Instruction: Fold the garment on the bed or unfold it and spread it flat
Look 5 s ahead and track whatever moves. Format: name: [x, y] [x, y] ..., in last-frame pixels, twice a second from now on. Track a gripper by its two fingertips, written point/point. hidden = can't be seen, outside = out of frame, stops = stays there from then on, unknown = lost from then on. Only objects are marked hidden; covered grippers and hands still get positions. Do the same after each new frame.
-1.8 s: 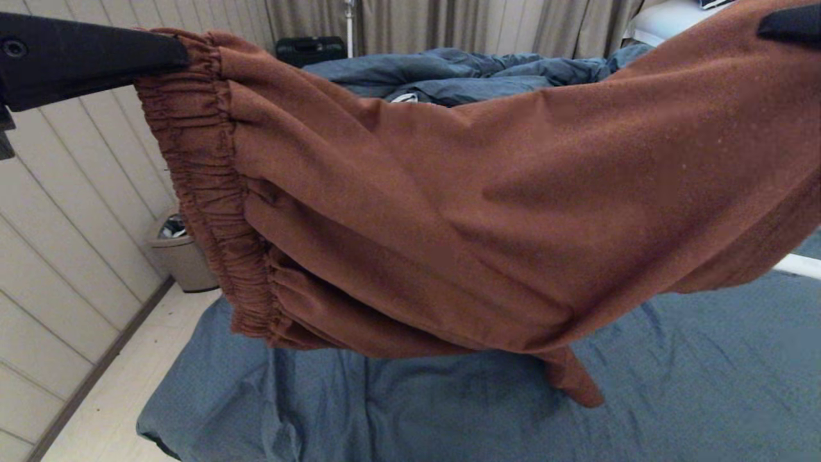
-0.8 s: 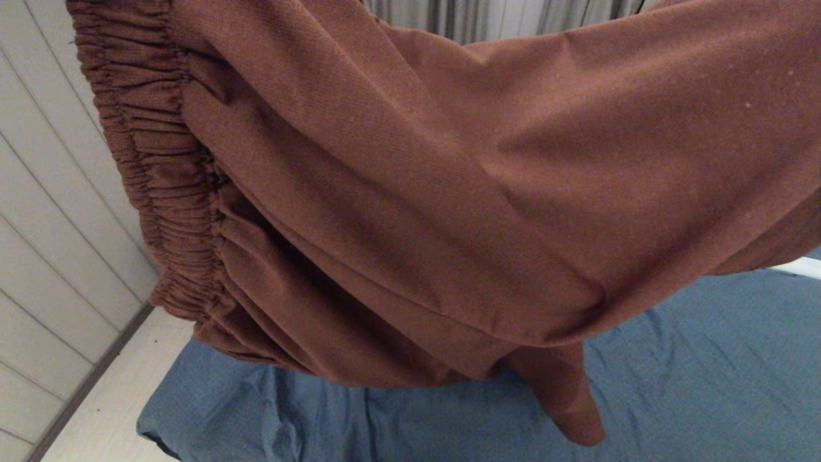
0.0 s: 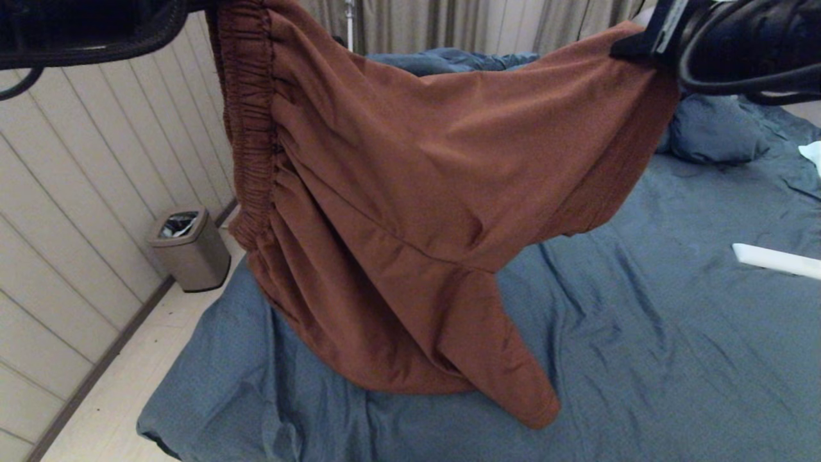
rust-brown shorts: [417, 203] [413, 229] [407, 250] [404, 270] [404, 283] stops
robot's left gripper: [249, 14]/[251, 12] [289, 99]/[291, 99] [304, 136]/[305, 136] [306, 158]/[308, 157] [290, 164]/[320, 158] [270, 176]/[314, 165] [258, 256]/[261, 256] [314, 302]/[315, 302] [347, 339]/[349, 339] [349, 355]/[350, 355] [349, 355]/[350, 355]
robot's right gripper: [610, 56]/[613, 57] [551, 107]/[553, 107] [514, 150]/[516, 151] [513, 167]/[515, 167] [500, 170]/[529, 172] [511, 160]/[551, 165] [554, 224]/[555, 224] [506, 283]/[508, 283] [445, 338]/[447, 337] [428, 373]/[430, 372] [426, 356]/[428, 355]

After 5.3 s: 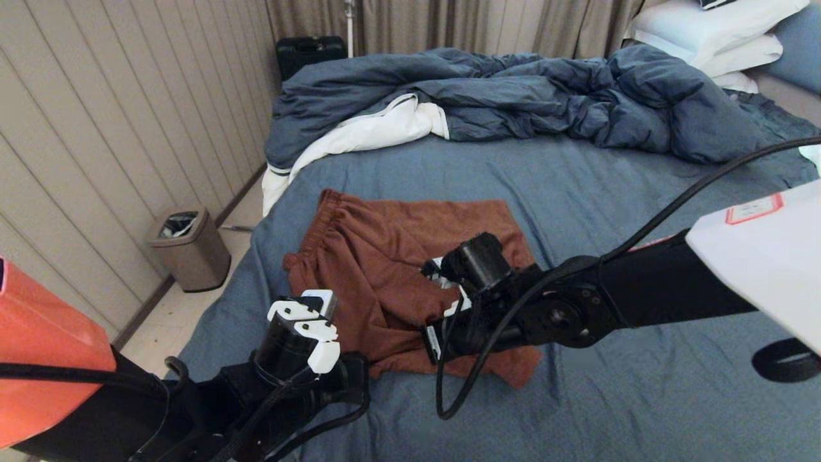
robot's left gripper: [351, 363]/[353, 364] [352, 372]/[353, 372] [351, 372]/[352, 372] [351, 372]/[352, 372] [352, 376]/[353, 376] stops
robot's right gripper: [432, 346]/[434, 345] [454, 315]/[455, 315] [481, 279]/[483, 279] [493, 259]/[495, 258] [523, 286]/[525, 286] [545, 366]/[546, 365] [540, 377]/[556, 370] [511, 380]/[544, 367] [481, 384]/[520, 369] [476, 369]/[509, 359] [489, 361]/[491, 360]

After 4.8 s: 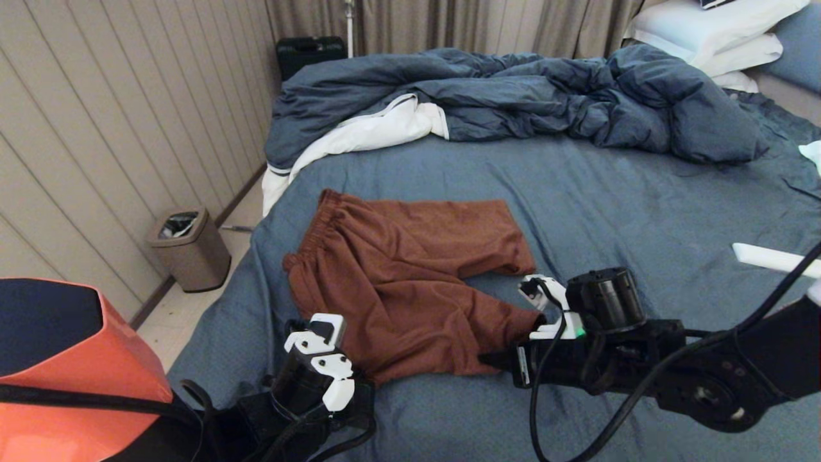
robot's right gripper: [483, 362]/[500, 357] [492, 333]/[493, 333] [518, 284]/[520, 284] [523, 299]/[525, 299] [538, 310]/[539, 311] [549, 316]/[550, 317] [554, 329]/[555, 330] [558, 332]/[560, 333] [548, 328]/[549, 329] [511, 294]/[512, 295] [470, 281]/[471, 281]

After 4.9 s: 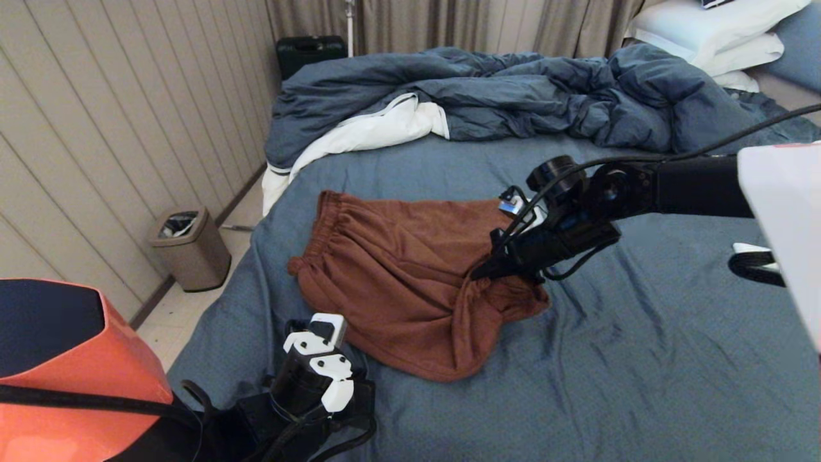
rust-brown shorts: [412, 278] [411, 278] [411, 278] [411, 278] [411, 278] [410, 278] [410, 278] [410, 277] [412, 274] [431, 282] [446, 300]
robot's right gripper: [474, 282]/[475, 283] [469, 285]/[470, 285] [462, 271]/[481, 277] [471, 279]/[508, 292] [488, 310]/[530, 322] [473, 345]/[518, 353] [456, 343]/[500, 348] [466, 344]/[488, 347] [484, 339]/[486, 340] [525, 371]/[526, 371] [553, 419]/[555, 419]

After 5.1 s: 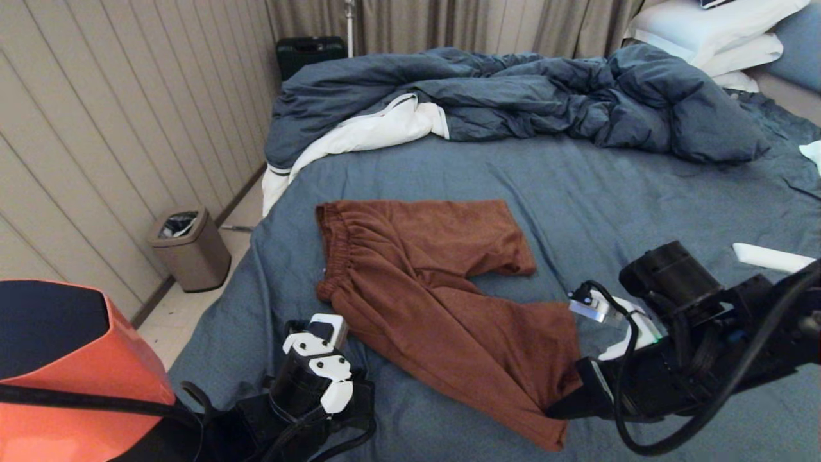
rust-brown shorts: [448, 303] [450, 309] [449, 309] [451, 312] [453, 314] stops
robot's left gripper: [353, 380]/[354, 380] [353, 380]/[354, 380] [353, 379]/[354, 379] [354, 377]/[355, 377] [355, 373]/[357, 373] [340, 330]/[342, 330] [316, 306]/[348, 305] [295, 301]/[346, 297] [302, 310]/[356, 299] [305, 318]/[357, 306] [318, 317]/[343, 312]
robot's right gripper: [555, 422]/[556, 422] [565, 437]/[566, 437] [550, 429]/[576, 425] [533, 327]/[572, 332] [533, 241]/[553, 247] [524, 223]/[525, 224] [523, 221]/[525, 222] [520, 227]/[522, 227] [518, 230]/[520, 231] stops

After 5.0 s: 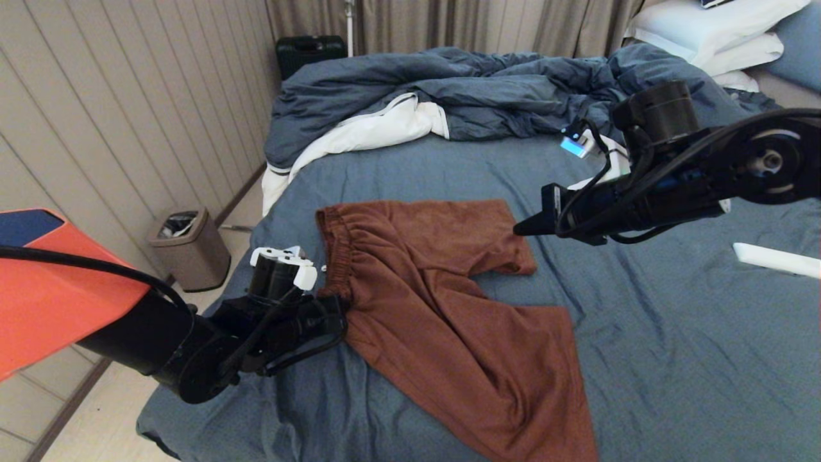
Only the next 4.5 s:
rust-brown shorts: [454, 318] [449, 319] [443, 326] stops
robot's left gripper: [318, 317]/[343, 312] [322, 320]/[323, 320] [302, 352]/[304, 351] [293, 348]/[296, 347] [270, 344]/[310, 337] [217, 310]/[257, 303] outside outside outside outside
robot's right gripper: [516, 233]/[518, 234] [517, 232]/[519, 233] [523, 231]/[524, 231] [522, 233]/[524, 233] [523, 234]/[525, 234] [529, 234]/[531, 234] [644, 218]/[645, 219] outside outside outside

